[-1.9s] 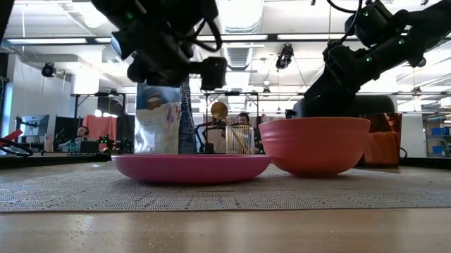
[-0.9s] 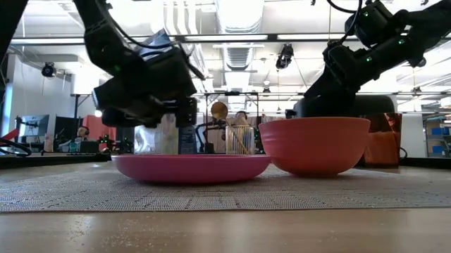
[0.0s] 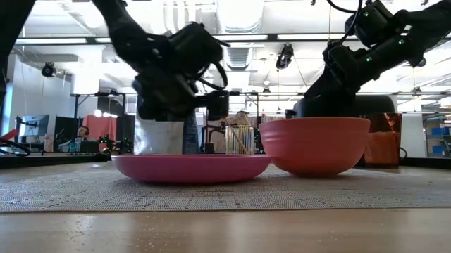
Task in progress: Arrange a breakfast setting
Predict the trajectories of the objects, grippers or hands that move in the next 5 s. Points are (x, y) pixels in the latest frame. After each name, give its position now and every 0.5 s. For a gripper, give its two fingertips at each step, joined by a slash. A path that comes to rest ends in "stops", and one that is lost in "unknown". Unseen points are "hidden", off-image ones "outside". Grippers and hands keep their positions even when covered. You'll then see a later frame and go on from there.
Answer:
blue cereal box: (164, 98) (161, 98) (148, 98) (141, 97) stops
robot's left gripper: (182, 119)/(211, 118) (164, 126)/(193, 126) (136, 134)/(167, 136) (99, 125)/(134, 130) (127, 114)/(161, 120) (138, 117)/(171, 124) (136, 113)/(171, 120) (131, 104)/(166, 113) (124, 108)/(159, 116) (128, 114)/(162, 117) (127, 115)/(161, 119)

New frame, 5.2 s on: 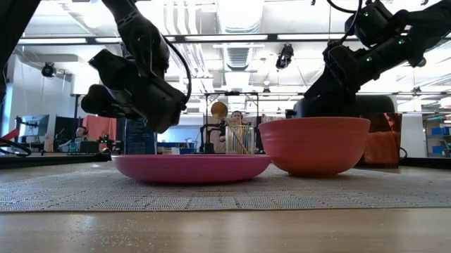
blue cereal box: (140, 97) (140, 97) (140, 97) (134, 97) (125, 98) (103, 98) (93, 99) (88, 100) (84, 100) (82, 99) (86, 100)
robot's left gripper: (126, 117)/(160, 122) (125, 124)/(157, 126) (126, 128)/(152, 128) (134, 128)/(154, 129) (110, 126)/(129, 129) (88, 124)/(109, 129) (74, 125)/(100, 132) (59, 121)/(84, 131) (63, 123)/(88, 132) (54, 121)/(81, 132) (63, 122)/(91, 132)

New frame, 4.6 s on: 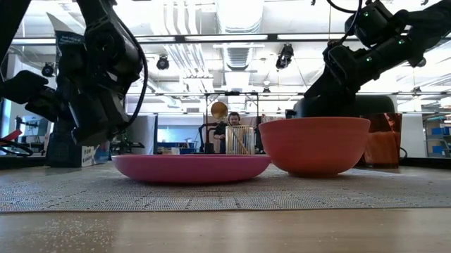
robot's left gripper: (53, 121)/(81, 131) (65, 123)/(93, 133) (57, 124)/(92, 133) (60, 123)/(100, 134) (99, 117)/(132, 128) (144, 88)/(173, 93) (158, 100)/(188, 99) (172, 98)/(198, 99) (201, 99)/(220, 95) (208, 95)/(223, 95) (226, 75)/(240, 67)

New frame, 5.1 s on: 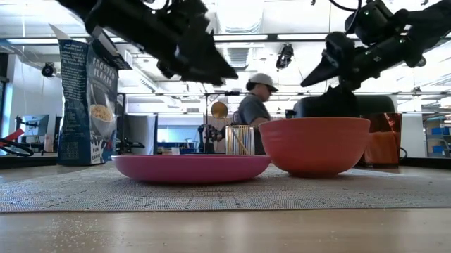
shiny orange foil pouch: (378, 140) (378, 140) (378, 140) (378, 140) (378, 140) (381, 139) (349, 130) (310, 119) (277, 120) (256, 129) (253, 136)
robot's left gripper: (222, 81)/(236, 75) (210, 85)/(225, 80) (213, 85)/(228, 79) (212, 86)/(227, 80) (212, 87)/(227, 81) (213, 87)/(227, 80) (213, 83)/(227, 73) (184, 72)/(206, 63) (172, 76)/(193, 69) (171, 77)/(192, 71) (169, 79)/(189, 74)
robot's right gripper: (301, 86)/(306, 105) (347, 90)/(358, 102) (369, 103)/(382, 109) (377, 123)/(384, 122) (375, 123)/(379, 123) (375, 125)/(376, 125) (364, 120)/(364, 120) (310, 92)/(310, 92) (276, 105)/(276, 105) (254, 103)/(254, 103) (255, 119)/(255, 119)

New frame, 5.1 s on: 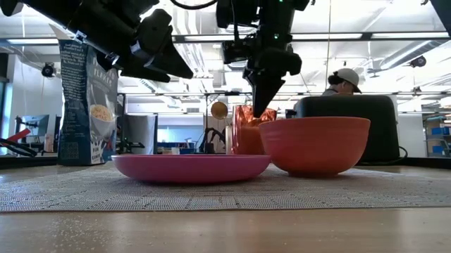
robot's left gripper: (169, 79)/(190, 74) (169, 79)/(190, 74) (169, 79)/(189, 75) (168, 76)/(188, 71) (169, 67)/(187, 63) (177, 55)/(188, 48) (180, 51)/(191, 46) (184, 61)/(197, 59) (188, 57)/(202, 55) (183, 59)/(198, 59) (181, 59)/(196, 60)
robot's right gripper: (255, 119)/(255, 119) (255, 114)/(255, 114) (256, 108)/(252, 109) (303, 52)/(302, 57) (425, 36)/(427, 43) outside outside (391, 56)/(399, 59) (359, 83)/(361, 79) (351, 93)/(353, 89) (335, 95)/(339, 91)

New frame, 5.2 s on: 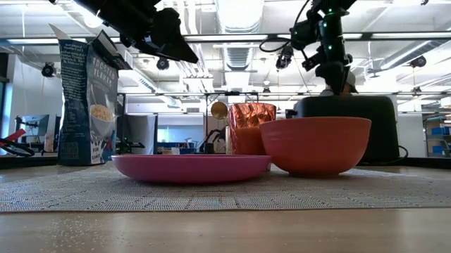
slice of toast: hidden hidden hidden (331, 103) (319, 78) (300, 54) (269, 31) (231, 16) (203, 38) (204, 71) (207, 78)
robot's left gripper: (180, 59)/(195, 60) (179, 60)/(194, 61) (178, 61)/(193, 63) (178, 62)/(193, 64) (178, 62)/(193, 63) (178, 62)/(193, 63) (182, 57)/(193, 57) (175, 61)/(184, 63) (171, 61)/(177, 63) stops
robot's right gripper: (336, 97)/(339, 93) (336, 101)/(339, 98) (336, 101)/(337, 100) (338, 97)/(339, 97) (325, 70)/(326, 70) (308, 39)/(309, 40) (283, 20)/(283, 22) outside/(245, 3) (224, 23)/(224, 26) (230, 57)/(230, 60) (232, 57)/(232, 61)

